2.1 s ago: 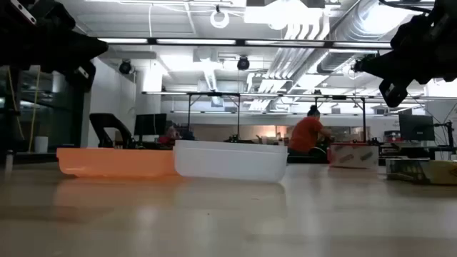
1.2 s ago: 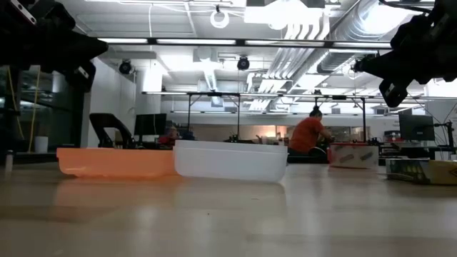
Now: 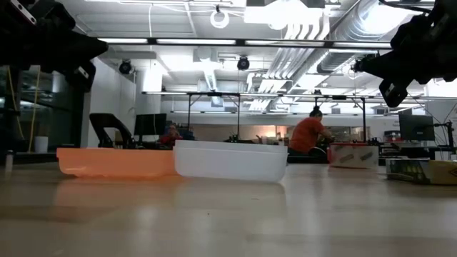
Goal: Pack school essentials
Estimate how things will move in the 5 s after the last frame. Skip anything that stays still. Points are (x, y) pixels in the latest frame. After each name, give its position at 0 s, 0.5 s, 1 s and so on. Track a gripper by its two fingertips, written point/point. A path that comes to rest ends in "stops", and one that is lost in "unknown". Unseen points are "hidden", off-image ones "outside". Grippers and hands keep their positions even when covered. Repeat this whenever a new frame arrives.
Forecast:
robot's left gripper: (109, 47)/(108, 47) (109, 47)/(108, 47) (108, 47)/(108, 47) (109, 47)/(109, 47) (109, 47)/(108, 47) (109, 47)/(109, 47) (109, 47)/(108, 47) (110, 42)/(110, 42) outside outside outside
robot's right gripper: (359, 71)/(359, 71) (359, 71)/(359, 71) (359, 71)/(359, 71) (359, 71)/(359, 71) (359, 71)/(359, 71) (359, 71)/(359, 71) (351, 44)/(351, 44) outside (350, 6)/(350, 6) outside (292, 27)/(295, 32)

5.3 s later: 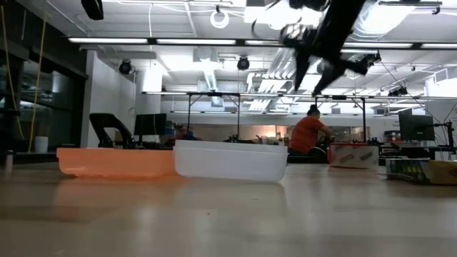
grey pen with orange cap: hidden hidden hidden hidden (293, 148) (299, 125) (290, 69) (267, 17) (266, 13) (249, 7) (226, 3)
robot's right gripper: (293, 96)/(310, 102) (276, 155)/(295, 160) (279, 165)/(293, 169) (294, 169)/(295, 170) (294, 158)/(295, 158) (294, 123)/(294, 123) (278, 60)/(278, 60) (264, 11)/(264, 11) (264, 8)/(264, 8) outside outside

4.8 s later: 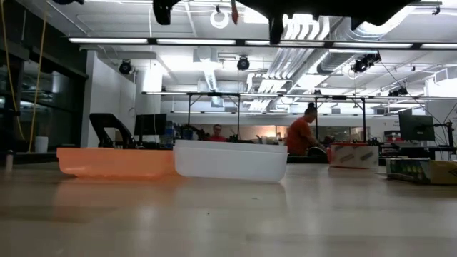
translucent white plastic container: (231, 161) (231, 161) (231, 161) (231, 161) (231, 161) (231, 161) (231, 161) (231, 161) (231, 161) (220, 161) (208, 161)
orange plastic lid: (119, 163) (119, 163) (119, 163) (119, 163) (119, 163) (119, 163) (119, 163) (119, 163) (119, 163) (111, 162) (103, 162)
grey pen with orange cap: (233, 2) (219, 4) (218, 4) (206, 5) (184, 6) (174, 4) (178, 12) (210, 41) (216, 128) hidden hidden
robot's left gripper: outside outside outside outside outside outside outside (223, 26)/(224, 25) (231, 119)/(231, 118) (219, 139)/(220, 139) (217, 140)/(221, 136)
robot's right gripper: outside outside outside outside outside/(259, 12) outside/(277, 1) outside/(277, 1) outside/(278, 2) outside/(278, 3) outside/(278, 4) outside/(278, 7)

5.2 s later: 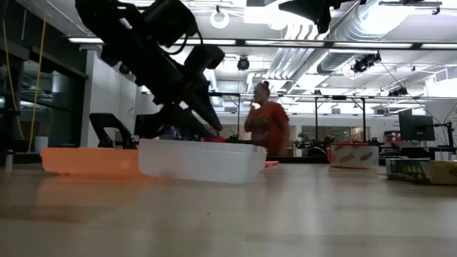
red-orange highlighter: (269, 164) (269, 164) (269, 164) (269, 164) (269, 164) (269, 164) (269, 164) (269, 164) (285, 165) (284, 144) (279, 101)
robot's left gripper: (215, 137)/(222, 129) (210, 41)/(214, 27) outside outside outside outside outside outside outside stops
robot's right gripper: outside/(278, 7) outside/(278, 5) outside/(278, 4) outside/(278, 3) outside (262, 59)/(277, 71) (264, 129)/(280, 134) (269, 161)/(286, 164) (287, 166)/(290, 167) (287, 160)/(288, 160) (264, 99)/(265, 100)

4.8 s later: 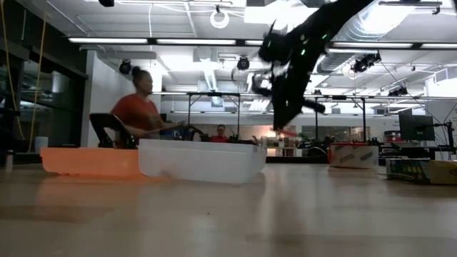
red-orange highlighter: (283, 131) (273, 56) (276, 11) (260, 7) (226, 4) (213, 1) (213, 1) hidden hidden hidden hidden
robot's left gripper: outside outside outside (174, 2)/outside (209, 4)/outside outside outside outside outside outside outside
robot's right gripper: (275, 127)/(275, 127) (264, 43)/(265, 44) outside outside outside outside outside outside outside outside outside

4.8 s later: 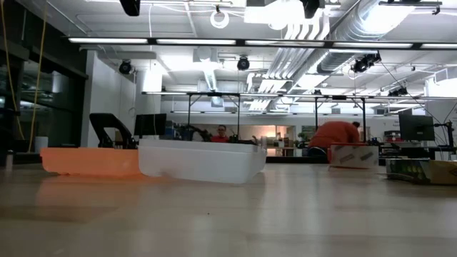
red-orange highlighter: hidden hidden (186, 48) (205, 95) (217, 125) (209, 137) (208, 138) hidden hidden hidden hidden
robot's left gripper: outside outside (196, 30)/(196, 28) (215, 99)/(216, 98) (227, 135)/(228, 134) (208, 148)/(210, 147) (206, 149)/(213, 145) (202, 93)/(210, 83) outside outside outside

